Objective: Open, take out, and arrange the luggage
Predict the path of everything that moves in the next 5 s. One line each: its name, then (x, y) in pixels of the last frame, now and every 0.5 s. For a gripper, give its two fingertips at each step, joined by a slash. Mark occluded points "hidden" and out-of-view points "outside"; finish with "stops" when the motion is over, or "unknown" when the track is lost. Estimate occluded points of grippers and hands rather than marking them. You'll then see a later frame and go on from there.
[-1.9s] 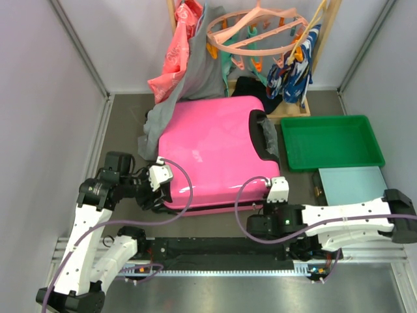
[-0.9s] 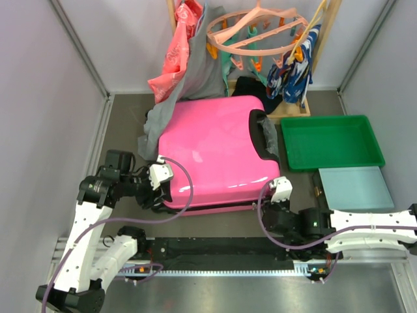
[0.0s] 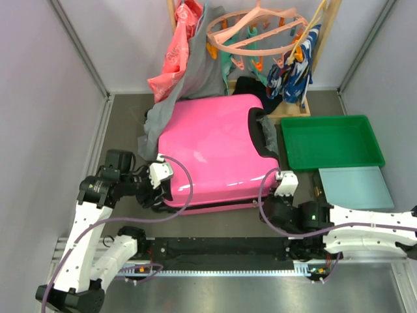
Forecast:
pink hard-shell suitcase: (218, 154) (212, 153) (210, 153) (210, 152) (210, 151) (210, 151) (210, 151) (210, 151) (208, 151) (187, 155) (168, 158)
grey garment: (190, 83) (190, 82) (190, 82) (191, 82) (191, 82) (191, 82) (191, 82) (191, 82) (191, 81) (196, 75) (198, 75)
coral patterned garment: (175, 55) (175, 53) (175, 53) (176, 52) (177, 52) (177, 52) (177, 52) (177, 52) (177, 51) (179, 47) (180, 46)
robot's left gripper: (158, 183)/(164, 197) (148, 178)/(155, 193) (144, 176)/(151, 191) (143, 174)/(151, 189) (143, 173)/(150, 189) (143, 173)/(151, 188) (143, 173)/(151, 188) (143, 173)/(151, 188) (143, 173)/(151, 188) (145, 145)/(157, 157) (174, 151)/(184, 165)
robot's right gripper: (267, 201)/(269, 201) (275, 197)/(276, 197) (260, 201)/(272, 196) (255, 204)/(264, 200) (257, 202)/(260, 201) (260, 200)/(261, 200) (270, 195)/(270, 195) (272, 180)/(272, 180) (268, 167)/(268, 167) (247, 181)/(247, 181) (206, 200)/(206, 199)

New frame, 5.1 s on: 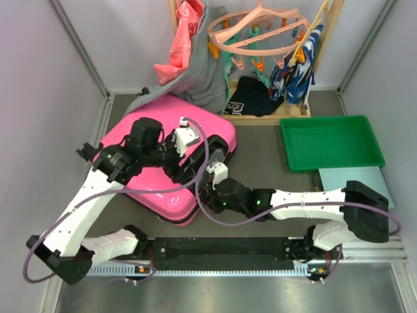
robot's left gripper: (185, 157)/(194, 173) (206, 166)/(212, 181) (210, 172)/(211, 175) (213, 182)/(213, 182) (212, 181)/(212, 181) (212, 181)/(212, 181) (212, 181)/(212, 181) (211, 182)/(211, 182) (204, 188)/(204, 188) (191, 201)/(191, 201) (185, 203)/(185, 203)
robot's right gripper: (204, 200)/(204, 200) (206, 198)/(206, 198) (209, 194)/(210, 194) (212, 202)/(220, 196) (210, 201)/(216, 193) (207, 199)/(213, 193) (203, 198)/(206, 195) (209, 193)/(209, 193) (223, 179)/(224, 179) (237, 168)/(237, 167) (237, 157)/(237, 157)

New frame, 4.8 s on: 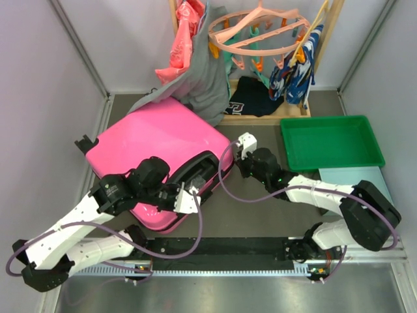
pink hard-shell suitcase: (159, 164) (156, 163) (153, 164) (156, 164) (160, 163) (153, 161) (148, 160) (155, 160) (145, 157) (134, 157) (130, 156)
grey garment: (200, 80) (199, 80) (199, 81) (201, 81) (203, 82) (203, 83) (204, 84) (221, 88) stops
coral patterned garment: (181, 45) (181, 45) (181, 45) (184, 43) (185, 41) (185, 41) (186, 41) (210, 44) stops
round peach clip hanger: (259, 33) (259, 33) (259, 33) (259, 33) (259, 33) (259, 33) (261, 33) (285, 35) (288, 35) stops
blue patterned garment: (296, 74) (296, 74) (296, 74) (296, 74) (296, 74) (296, 74) (298, 74) (318, 77) stops
black garment with logo: (255, 98) (255, 98) (255, 98) (255, 98) (255, 98) (255, 98) (255, 98) (269, 100) stops
wooden clothes rack: (253, 66) (253, 66) (253, 66) (253, 66) (253, 66) (253, 66) (255, 66) (274, 67) stops
robot's left gripper: (186, 202)/(186, 202) (182, 202)/(182, 202) (178, 199)/(175, 221) (170, 174)/(175, 188) (112, 146)/(114, 147) (77, 155)/(77, 155) (77, 146)/(79, 146) (90, 133)/(92, 134) (114, 118)/(124, 123) (128, 157)/(134, 167) (128, 160)/(134, 174)
robot's right gripper: (237, 160)/(237, 160) (229, 147)/(229, 147) (223, 150)/(223, 149) (228, 157)/(229, 157) (226, 161)/(227, 161) (221, 164)/(221, 164) (217, 170)/(217, 170) (222, 183)/(222, 183) (204, 190)/(204, 190) (188, 192)/(188, 192) (191, 181)/(191, 181)

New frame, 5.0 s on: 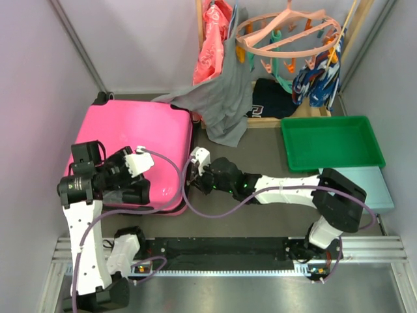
pink hard-shell suitcase: (130, 156) (129, 154) (130, 150) (130, 151) (130, 151) (128, 153) (126, 154) (125, 156) (124, 158) (124, 158) (121, 159)
coral patterned garment: (211, 44) (211, 44) (211, 43) (211, 43) (211, 43) (212, 42) (212, 41) (214, 42) (216, 38) stops
robot's left gripper: (129, 161)/(136, 175) (130, 184)/(139, 196) (125, 181)/(137, 201) (139, 180)/(146, 197) (143, 183)/(145, 190) (134, 188)/(136, 196) (134, 188)/(136, 196) (133, 190)/(135, 198) (114, 177)/(131, 192) (85, 187)/(106, 189) (72, 196)/(93, 191)
robot's right gripper: (191, 181)/(191, 181) (189, 167)/(189, 167) (190, 153)/(191, 153) (190, 153)/(190, 153) (191, 150)/(191, 150) (188, 128)/(188, 128) (181, 114)/(182, 114) (184, 117)/(188, 116) (175, 107)/(194, 101) (162, 103)/(178, 104) (167, 106)/(176, 107)

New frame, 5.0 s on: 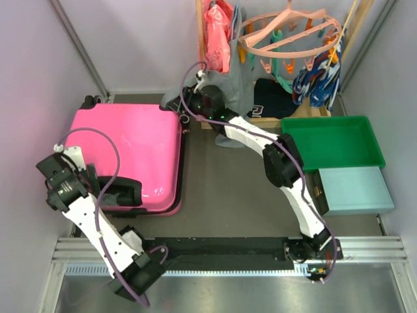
pink hard-shell suitcase: (121, 159) (119, 159) (125, 146) (120, 143) (120, 143) (120, 143) (120, 145) (118, 156) (121, 158) stops
robot's left gripper: (72, 197)/(93, 191) (74, 195)/(91, 190) (71, 167)/(90, 166) (135, 123)/(152, 131) (183, 98)/(192, 105) (175, 91)/(187, 100) (177, 98)/(187, 105) (186, 127)/(194, 136) (189, 165)/(189, 165) (187, 135)/(197, 153) (188, 120)/(204, 135)
robot's right gripper: (168, 107)/(177, 107) (185, 145)/(193, 143) (194, 153)/(206, 149) (207, 153)/(221, 149) (222, 155)/(238, 151) (228, 157)/(245, 153) (228, 158)/(245, 155) (229, 159)/(246, 156) (224, 159)/(241, 155) (219, 163)/(234, 156) (225, 169)/(241, 162)

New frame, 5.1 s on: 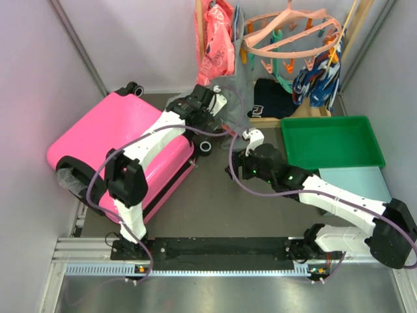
pink hard-shell suitcase: (122, 158) (122, 158) (122, 158) (123, 157) (123, 157) (123, 157) (122, 158) (121, 159) (125, 162) (130, 164) (123, 168)
coral patterned garment: (216, 46) (217, 46) (216, 46) (216, 47) (216, 47) (216, 45) (217, 44) (215, 52) (215, 53) (214, 55) (214, 58)
robot's left gripper: (188, 118)/(204, 134) (192, 127)/(204, 142) (191, 126)/(201, 137) (169, 153)/(169, 153) (159, 147)/(161, 150) (121, 146)/(139, 155) (112, 152)/(131, 160) (112, 150)/(132, 158) (148, 134)/(164, 147) (167, 118)/(182, 134) (176, 137)/(186, 154)
robot's right gripper: (226, 169)/(242, 162) (228, 170)/(244, 163) (228, 170)/(245, 164) (219, 168)/(235, 161) (191, 123)/(210, 124) (183, 122)/(198, 135) (183, 120)/(192, 131) (185, 120)/(197, 128) (190, 123)/(205, 128) (199, 138)/(214, 140) (188, 177)/(191, 177)

